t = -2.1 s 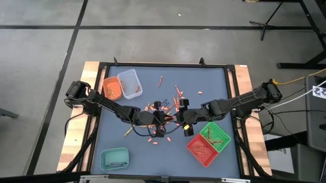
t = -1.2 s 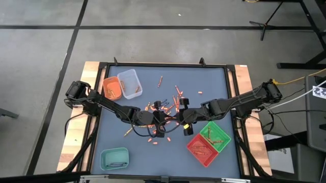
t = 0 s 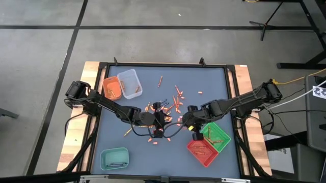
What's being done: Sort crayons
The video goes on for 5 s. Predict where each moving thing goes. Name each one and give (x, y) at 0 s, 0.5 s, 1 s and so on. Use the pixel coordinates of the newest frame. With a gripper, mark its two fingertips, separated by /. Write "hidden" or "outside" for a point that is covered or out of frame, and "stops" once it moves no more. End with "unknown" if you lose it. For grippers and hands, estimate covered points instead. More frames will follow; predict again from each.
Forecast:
yellow crayon: (181, 125) (191, 138) (199, 149) (198, 150) (198, 151) stops
yellow crayon: (144, 127) (144, 127) (144, 127) (144, 127) (144, 127) (144, 127) (144, 127) hidden hidden (139, 140) (139, 142)
robot's left gripper: (171, 117)/(171, 122) (171, 117)/(171, 122) (171, 117)/(171, 122) (171, 117)/(171, 122) (167, 116)/(168, 120) (154, 118)/(154, 122) (153, 119)/(153, 123) (152, 120)/(153, 124) (152, 121)/(152, 122) (152, 120)/(152, 121) (156, 119)/(156, 120)
robot's right gripper: (187, 128)/(187, 127) (198, 143)/(198, 142) (202, 148)/(202, 147) (202, 149)/(202, 144) (202, 148)/(201, 143) (200, 146)/(199, 141) (200, 145)/(199, 140) (200, 145)/(199, 140) (200, 145)/(199, 140) (199, 144)/(198, 139) (197, 141)/(196, 135)

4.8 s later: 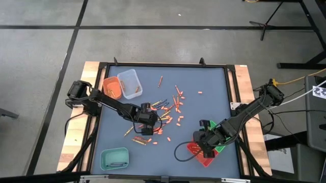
orange crayon: hidden hidden (171, 117) (171, 117) (170, 117) (170, 117) (169, 118) (169, 119) (174, 124) (186, 136) (196, 146)
robot's left gripper: (153, 120)/(153, 120) (165, 119)/(166, 120) (177, 117)/(177, 117) (178, 116)/(178, 117) (178, 117)/(178, 118) (179, 117)/(179, 118) (179, 117)/(179, 118) (178, 117)/(178, 118) (177, 117)/(177, 122) (175, 118)/(175, 123) (174, 118)/(174, 123)
robot's right gripper: (198, 143)/(198, 138) (192, 132)/(192, 127) (185, 125)/(186, 120) (176, 121)/(176, 116) (172, 122)/(172, 117) (172, 122)/(172, 117) (172, 120)/(172, 119) (173, 120)/(173, 119) (179, 124)/(179, 122) (190, 136)/(190, 135) (201, 151)/(201, 149)

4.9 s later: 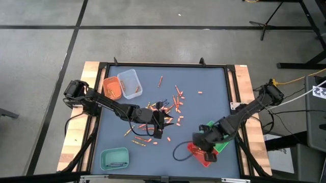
orange crayon: (196, 146) (197, 149) (198, 151) stops
robot's left gripper: (174, 118)/(174, 123) (166, 123)/(166, 127) (154, 132)/(153, 136) (145, 142)/(144, 147) (143, 143)/(142, 148) (144, 143)/(143, 146) (143, 144)/(143, 144) (143, 136)/(143, 137) (134, 106)/(135, 106) (122, 84)/(122, 84) (114, 74)/(114, 74)
robot's right gripper: (200, 149)/(200, 148) (202, 151)/(202, 150) (202, 153)/(201, 148) (202, 153)/(201, 148) (202, 153)/(201, 148) (197, 148)/(196, 143) (192, 140)/(192, 135) (186, 128)/(187, 123) (182, 119)/(182, 114) (179, 113)/(179, 108) (179, 113)/(179, 108)

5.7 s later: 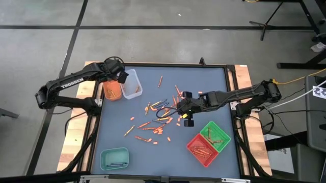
yellow crayon: (165, 115) (165, 115) (165, 115) (165, 115) (165, 115) (165, 115) (165, 114) (164, 115) (161, 113) (157, 111) (154, 109)
robot's left gripper: (113, 74)/(113, 74) (116, 77)/(116, 77) (111, 85)/(111, 85) (112, 85)/(114, 86) (112, 85)/(116, 86) (114, 86)/(117, 87) (120, 85)/(123, 86) (131, 88)/(133, 89) (137, 95)/(139, 97) (140, 108)/(142, 111) (145, 113)/(146, 116)
robot's right gripper: (179, 113)/(179, 108) (179, 113)/(179, 108) (179, 113)/(179, 108) (177, 114)/(177, 109) (172, 116)/(172, 111) (171, 107)/(171, 103) (169, 112)/(168, 108) (170, 114)/(169, 110) (170, 112)/(170, 112) (168, 112)/(168, 112) (160, 110)/(160, 109)

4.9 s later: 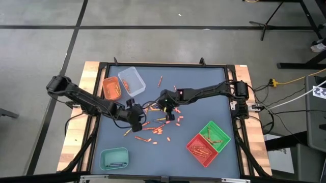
yellow crayon: (154, 109) (152, 110) (150, 110) (149, 112) (150, 113) (150, 113) (150, 113) (146, 111) (137, 107) hidden hidden
robot's left gripper: (144, 113)/(145, 116) (147, 113)/(148, 116) (145, 112)/(146, 115) (148, 109)/(149, 112) (147, 112)/(148, 115) (147, 112)/(147, 115) (147, 114)/(147, 114) (145, 113)/(146, 113) (131, 102)/(131, 103) (112, 91)/(112, 91) (110, 89)/(111, 89)
robot's right gripper: (161, 110)/(161, 109) (155, 108)/(155, 107) (153, 107)/(154, 107) (154, 112)/(154, 112) (154, 113)/(154, 112) (154, 114)/(154, 113) (154, 114)/(154, 113) (155, 113)/(155, 109) (163, 112)/(163, 108) stops

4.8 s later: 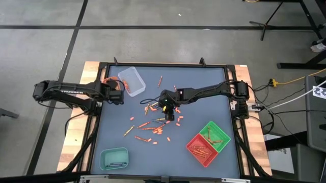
robot's right gripper: (163, 112)/(163, 108) (163, 112)/(163, 108) (163, 112)/(163, 108) (166, 102)/(168, 98) (171, 98)/(173, 94) (172, 99)/(174, 96) (171, 98)/(172, 97) (167, 97)/(167, 96) (148, 85)/(148, 85) (137, 75)/(137, 74) (139, 74)/(140, 73)

